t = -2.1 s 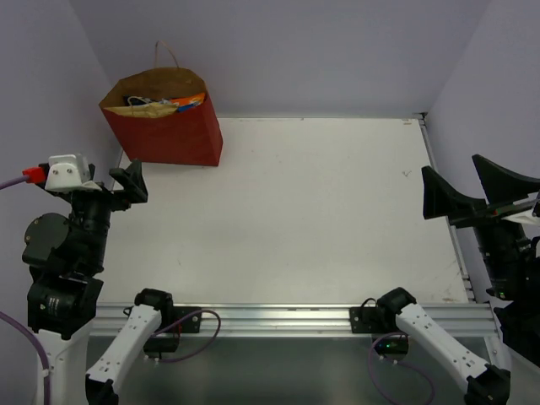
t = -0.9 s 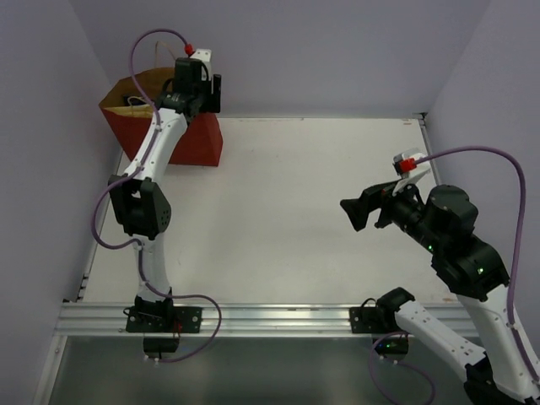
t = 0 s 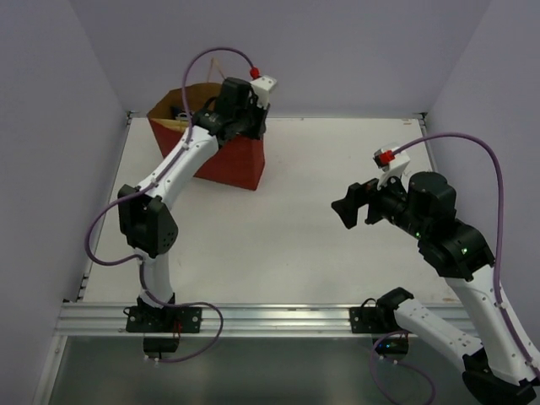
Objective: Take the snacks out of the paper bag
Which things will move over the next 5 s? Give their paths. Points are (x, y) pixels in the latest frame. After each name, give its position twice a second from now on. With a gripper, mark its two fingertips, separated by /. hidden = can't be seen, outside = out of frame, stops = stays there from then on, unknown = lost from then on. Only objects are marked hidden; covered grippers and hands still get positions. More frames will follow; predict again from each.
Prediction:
red paper bag: (213, 139) (307, 183) (321, 189) (321, 189) (321, 188) (329, 189) (338, 193) (336, 196) (336, 197) (340, 200) (340, 200)
small silver snack packet: hidden hidden hidden (316, 158) (314, 157) (318, 162) (331, 171) hidden hidden (242, 164) hidden
light blue snack bar: hidden hidden (331, 202) (331, 202) (331, 203) (336, 204) (347, 207) (351, 214) (354, 216) (358, 221) (359, 221)
orange snack packet: hidden hidden (343, 194) (343, 194) (343, 194) (347, 192) (356, 190) (358, 193) (360, 194) (364, 196) (364, 197)
green snack packet: hidden (285, 150) (307, 162) (307, 162) (306, 162) (304, 163) hidden hidden hidden (329, 178) (331, 178)
blue Doritos bag: (181, 115) (298, 146) (321, 160) (321, 160) (321, 160) (326, 160) (337, 162) hidden hidden (343, 169) (344, 170)
tan chips bag: (184, 129) (274, 158) hidden (296, 171) (296, 173) (303, 182) (313, 194) (316, 197) (317, 196) (321, 194) (322, 195)
red Doritos bag: hidden hidden hidden hidden hidden (319, 213) (338, 223) (339, 227) (342, 229) (346, 231) (347, 231)
robot's left gripper: (265, 130)/(265, 130) (313, 188)/(332, 208) (283, 156)/(314, 174) (253, 171)/(283, 187) (252, 172)/(283, 188) (275, 160)/(306, 175) (312, 171)/(337, 183) (330, 189)/(344, 194) (325, 188)/(325, 188) (219, 155)/(220, 155) (203, 174)/(226, 169)
robot's right gripper: (333, 203)/(362, 188) (346, 192)/(379, 178) (351, 162)/(385, 164) (345, 165)/(364, 167) (356, 167)/(356, 167) (364, 155)/(365, 155) (368, 153)/(368, 153) (370, 156)/(370, 156) (372, 157)/(372, 157) (381, 161)/(381, 161) (379, 162)/(379, 162)

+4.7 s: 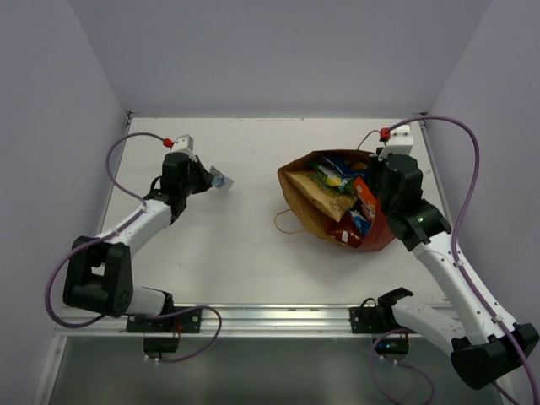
light blue snack bar: (359, 221) (359, 221) (360, 222) hidden (359, 223) (315, 164) (255, 138) (250, 170) (250, 183) stops
tan chips bag: (322, 195) (322, 195) (322, 195) (321, 195) (320, 196) (322, 200) (323, 201) (323, 201) (323, 202) (324, 206) (320, 208)
robot's left gripper: (211, 177)/(212, 176) (222, 161)/(247, 159) (322, 194)/(340, 201) (348, 220)/(363, 224) (357, 222)/(358, 222) (322, 180)/(322, 180) (234, 134)/(234, 134) (245, 160)/(250, 160) (237, 148)/(262, 148) (332, 196)/(354, 199) (358, 205)/(379, 207)

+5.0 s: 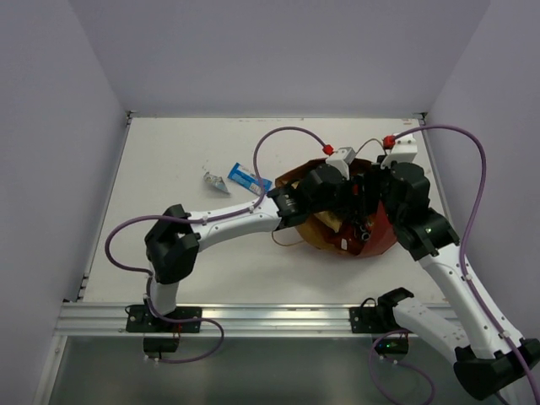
orange snack packet: (361, 202) (357, 210) (312, 180) (224, 152) (180, 183) (176, 195) stops
green snack packet: hidden hidden hidden (337, 187) (336, 188) (334, 190) hidden hidden (343, 195) (251, 135) hidden
robot's left gripper: (357, 204)/(379, 207) (361, 209)/(363, 209) (335, 188)/(335, 188) (192, 127)/(192, 127) (163, 188)/(176, 178) (242, 158)/(266, 165) (325, 192)/(338, 221) (334, 182)/(339, 192) (328, 190)/(328, 190) (237, 125)/(237, 125) (189, 140)/(191, 140)

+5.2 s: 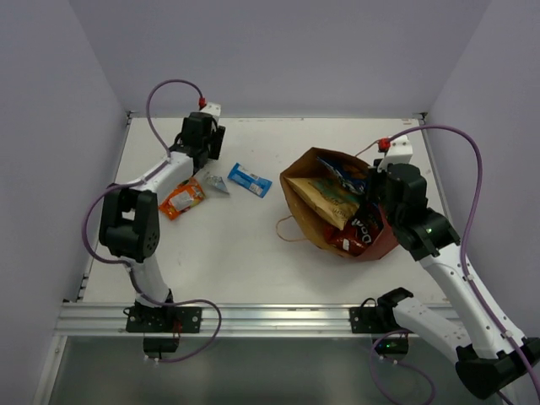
blue Doritos bag: (345, 175) (341, 178) hidden hidden (314, 171) (250, 171) (240, 212) (236, 235) stops
tan chips bag: (325, 201) (327, 204) hidden (315, 216) (321, 209) (324, 200) (323, 200) (320, 202) (315, 205) (309, 204) (288, 171)
red Doritos bag: (355, 234) (350, 236) (345, 239) (346, 240) (352, 237) (351, 233) (349, 234) (347, 236) (345, 237) (340, 242) (337, 241)
dark blue Burts chips bag: hidden hidden hidden hidden (370, 216) (375, 214) (372, 212) (364, 210) (360, 209) (361, 218) (365, 226)
robot's left gripper: (191, 143)/(211, 148) (298, 153)/(311, 185) (334, 187)/(331, 214) (331, 188)/(331, 189) (310, 164)/(310, 164) (230, 148)/(230, 148) (229, 188)/(248, 215) (305, 180)/(307, 216) (318, 199)/(313, 227) (314, 208)/(314, 208) (266, 144)/(266, 144)
robot's right gripper: (373, 175)/(373, 175) (365, 177)/(365, 177) (359, 182)/(359, 181) (358, 184)/(359, 183) (367, 179)/(368, 179) (374, 178)/(375, 178) (371, 179)/(371, 179) (360, 179)/(360, 179) (357, 181)/(357, 181) (358, 179)/(358, 179) (368, 180)/(369, 180)

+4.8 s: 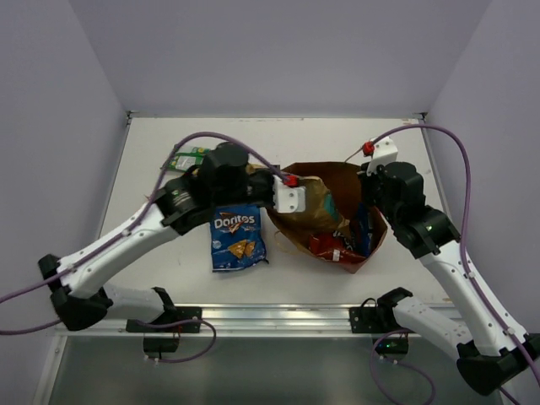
red paper bag: (331, 214) (338, 208) (340, 207) (334, 210) (333, 209) (331, 207) (331, 208) (341, 199) (350, 192) (349, 196) (342, 195)
tan chips bag: (304, 202) (269, 136) (259, 128) (262, 153) (260, 157) (259, 157) (258, 158) (258, 163) stops
red Doritos bag: (337, 246) (337, 236) (336, 232) (338, 239) (345, 232) (351, 226) (351, 222) (323, 187) (211, 165) hidden hidden
robot's left gripper: (299, 183)/(299, 183) (241, 90)/(241, 90) (256, 103)/(260, 107) (261, 111)/(279, 142) (324, 186)/(322, 225) (337, 217)/(332, 249) (337, 226)/(337, 230) (317, 184)/(317, 184) (189, 136)/(189, 136) (130, 194)/(135, 194) (143, 173)/(178, 174)
robot's right gripper: (363, 179)/(364, 179) (374, 180)/(375, 180) (379, 184)/(380, 184) (370, 178)/(370, 178) (360, 168)/(361, 167) (352, 176)/(352, 175) (351, 178)/(352, 178) (361, 179)/(361, 179) (373, 182)/(373, 181) (369, 182)/(370, 182) (363, 177)/(363, 176)

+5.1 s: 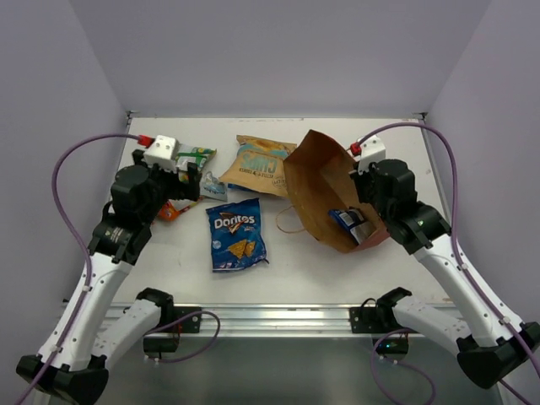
red paper bag: (338, 192) (332, 200) (330, 202) (327, 206) (326, 205) (344, 201) (353, 201) (354, 201) (351, 196) (352, 177) (348, 169)
dark blue Burts chips bag: (352, 224) (349, 227) (347, 226) (344, 226) hidden (312, 196) (235, 201) hidden (177, 220) stops
robot's left gripper: (168, 165)/(201, 174) (301, 195)/(309, 229) (337, 203)/(334, 233) (343, 224)/(339, 245) (340, 228)/(340, 228) (298, 172)/(298, 172) (219, 191)/(219, 191) (175, 197)/(184, 199) (166, 181)/(202, 188) (182, 123)/(222, 129) (173, 120)/(214, 123)
robot's right gripper: (360, 175)/(360, 175) (347, 179)/(347, 179) (342, 182)/(343, 182) (342, 184)/(342, 184) (346, 189)/(346, 188) (363, 187)/(363, 187) (371, 189)/(371, 189) (366, 186)/(366, 185) (364, 178)/(364, 178) (379, 156)/(380, 156) (366, 152)/(394, 162)

